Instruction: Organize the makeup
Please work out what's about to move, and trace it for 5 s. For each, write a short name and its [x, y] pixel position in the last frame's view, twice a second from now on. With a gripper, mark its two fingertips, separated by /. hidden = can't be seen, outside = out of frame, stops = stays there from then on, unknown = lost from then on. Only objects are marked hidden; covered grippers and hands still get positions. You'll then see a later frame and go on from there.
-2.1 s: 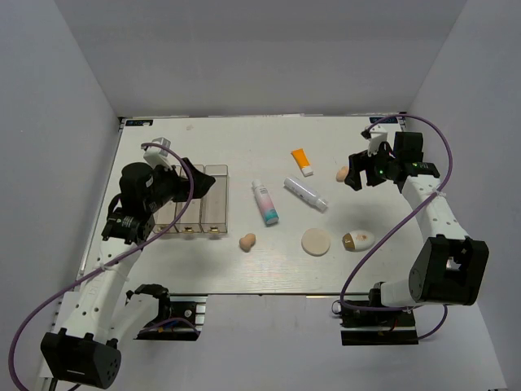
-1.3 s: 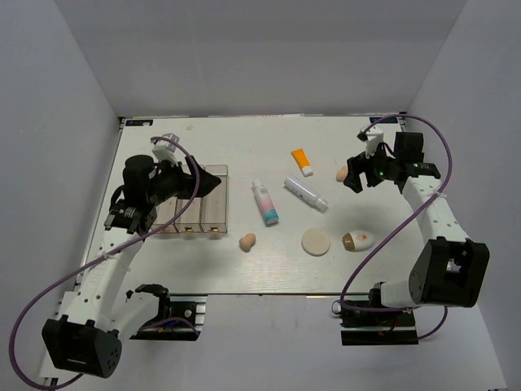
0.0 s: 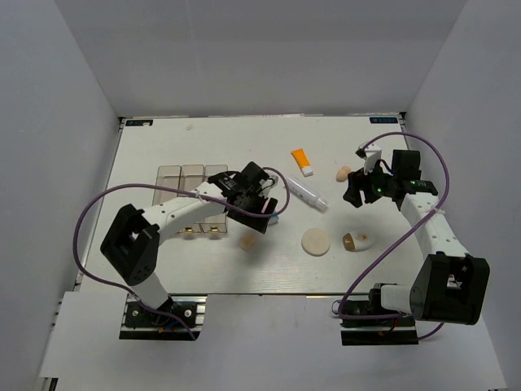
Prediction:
gourd-shaped beige makeup sponge: [247, 241] [247, 241] hidden hidden [168, 200] hidden hidden hidden hidden hidden hidden
egg-shaped peach makeup sponge: [344, 173] [344, 173] [344, 173] [344, 173] [344, 173] [344, 173] [344, 173] [344, 173] [340, 168] [294, 170] [212, 181]
robot's left gripper: [245, 223]/[264, 232] [243, 231]/[256, 239] [251, 233]/[254, 235] [199, 186]/[202, 186] [162, 193]/[169, 191] [154, 196]/[170, 191] [177, 180]/[197, 175] [177, 191]/[197, 185] [178, 195]/[197, 188] [188, 184]/[205, 179] [179, 162]/[196, 164]
robot's right gripper: [344, 196]/[359, 188] [345, 197]/[360, 188] [346, 197]/[361, 188] [345, 198]/[360, 189] [346, 190]/[362, 183] [348, 169]/[366, 163] [349, 167]/[363, 165] [344, 169]/[357, 168] [345, 173]/[345, 172] [291, 158]/[291, 158] [202, 183]/[202, 182]

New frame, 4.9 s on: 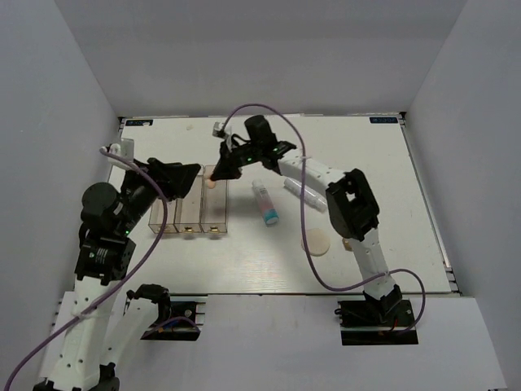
egg-shaped peach makeup sponge: [212, 181] hidden hidden hidden hidden [171, 189] [171, 189] [171, 189] hidden [171, 189] [171, 189]
round beige powder puff: [316, 242] [316, 242] [316, 242] [316, 242] [316, 242] [316, 242] [316, 242] [312, 237] [271, 185] [196, 182] [160, 196]
robot's left gripper: [182, 163]/[199, 164] [175, 170]/[191, 172] [176, 172]/[193, 174] [192, 165]/[198, 166] [236, 183]/[240, 183] [297, 223]/[311, 228] [298, 233]/[312, 240] [307, 242]/[308, 243] [269, 193]/[270, 193] [187, 185]/[188, 185] [148, 201]/[149, 200]
robot's right gripper: [210, 178]/[210, 178] [162, 199]/[162, 198] [161, 204]/[165, 188] [184, 175]/[184, 175] [303, 155]/[313, 150] [352, 177]/[352, 177] [358, 181]/[358, 181] [357, 185]/[357, 185] [347, 193]/[358, 192] [345, 195]/[356, 193] [344, 198]/[355, 196]

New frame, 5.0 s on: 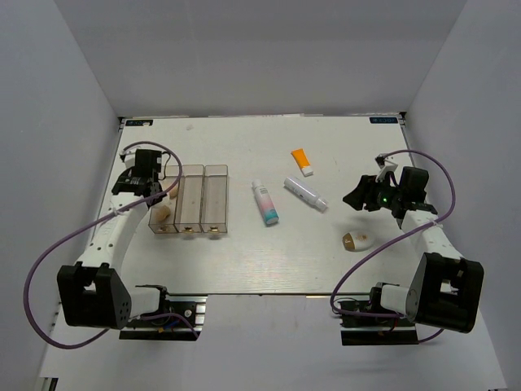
pink and teal bottle: [265, 203] [265, 203] [265, 203] [265, 203] [265, 203] [265, 203] [264, 202] [226, 163] [192, 188] [189, 194] [195, 200]
robot's left gripper: [148, 201]/[149, 200] [152, 204]/[153, 204] [148, 206]/[163, 201] [197, 172]/[199, 171] [250, 186]/[270, 183] [254, 205]/[276, 203] [260, 205]/[273, 204] [221, 166]/[234, 163] [182, 191]/[196, 189] [180, 195]/[193, 194] [177, 195]/[196, 193]
robot's right gripper: [344, 198]/[355, 196] [344, 197]/[355, 195] [343, 197]/[355, 195] [343, 198]/[345, 197] [335, 199]/[349, 194] [336, 199]/[350, 194] [336, 199]/[350, 194] [339, 198]/[347, 195] [341, 197]/[343, 196] [336, 198]/[347, 194] [326, 188]/[337, 181]

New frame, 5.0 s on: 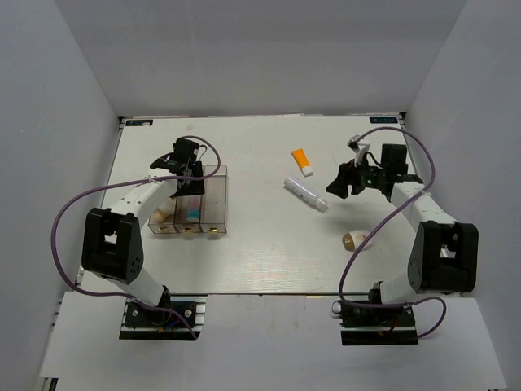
silver-white spray bottle: [305, 194] [305, 194] [305, 194] [292, 184] [216, 171] [191, 176] [190, 186] [190, 196] [187, 197] stops
robot's left gripper: [177, 195]/[196, 193] [175, 178]/[195, 174] [169, 194]/[191, 186] [165, 193]/[187, 183] [160, 187]/[180, 178] [157, 190]/[178, 181] [158, 191]/[179, 181] [158, 191]/[178, 181] [177, 179]/[184, 176] [228, 179]/[231, 178] [305, 207]/[318, 214]
robot's right gripper: [326, 188]/[337, 181] [300, 182]/[311, 171] [298, 194]/[306, 185] [288, 190]/[293, 182] [209, 171]/[216, 165] [181, 168]/[191, 170] [183, 180]/[193, 182] [178, 183]/[197, 186] [195, 164]/[203, 162] [310, 147]/[310, 147] [357, 167]/[378, 164]

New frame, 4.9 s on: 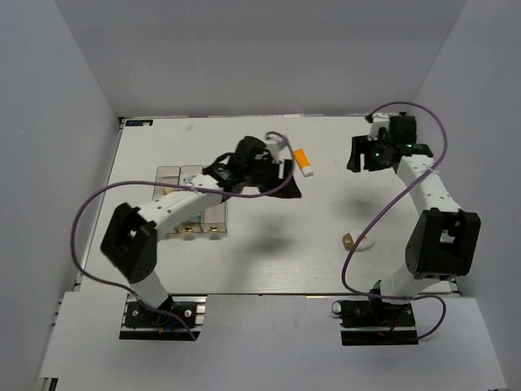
white oval bottle with gold cap: [358, 241] [358, 241] [358, 241] [358, 241] [358, 240] [357, 238] [341, 231] [258, 188] [212, 179] [213, 185] [214, 192]
robot's left gripper: [287, 193]/[301, 196] [326, 223]/[335, 239] [340, 229]/[345, 249] [320, 238]/[327, 259] [292, 201]/[309, 220] [223, 189]/[252, 193] [216, 193]/[245, 194] [214, 183]/[243, 185] stops
robot's right gripper: [347, 167]/[366, 164] [371, 208]/[371, 207] [373, 235]/[376, 228] [371, 243]/[374, 222] [367, 247]/[362, 224] [359, 248]/[351, 227] [340, 241]/[334, 224] [250, 199]/[252, 186] [198, 183]/[201, 175] [203, 190]/[207, 180] [205, 182]/[207, 178]

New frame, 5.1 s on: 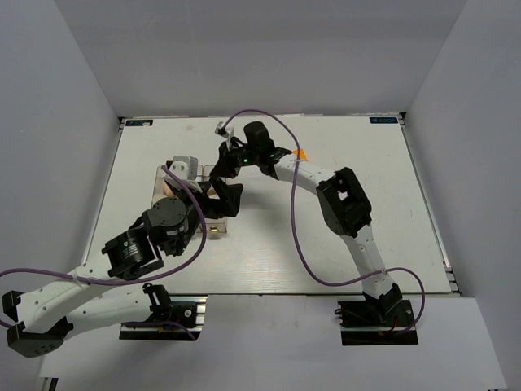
orange tube with white cap: [302, 162] [302, 162] [301, 162] [298, 163] [266, 169] [224, 178] [212, 187] hidden hidden hidden [221, 203]
robot's left gripper: [212, 181]/[241, 184] [212, 184]/[241, 186] [215, 185]/[244, 188] [216, 185]/[245, 187] [218, 184]/[247, 187] [217, 183]/[245, 186] [215, 182]/[243, 186] [215, 182]/[244, 186] [215, 182]/[243, 185] [214, 188]/[241, 190] [227, 197]/[254, 201]
robot's right gripper: [211, 173]/[211, 173] [285, 151]/[303, 143] [302, 168]/[315, 162] [302, 169]/[310, 165] [278, 177]/[284, 173] [226, 190]/[230, 186] [206, 190]/[211, 187] [204, 201]/[209, 197] [207, 205]/[214, 198] [215, 179]/[227, 167] [284, 174]/[304, 160]

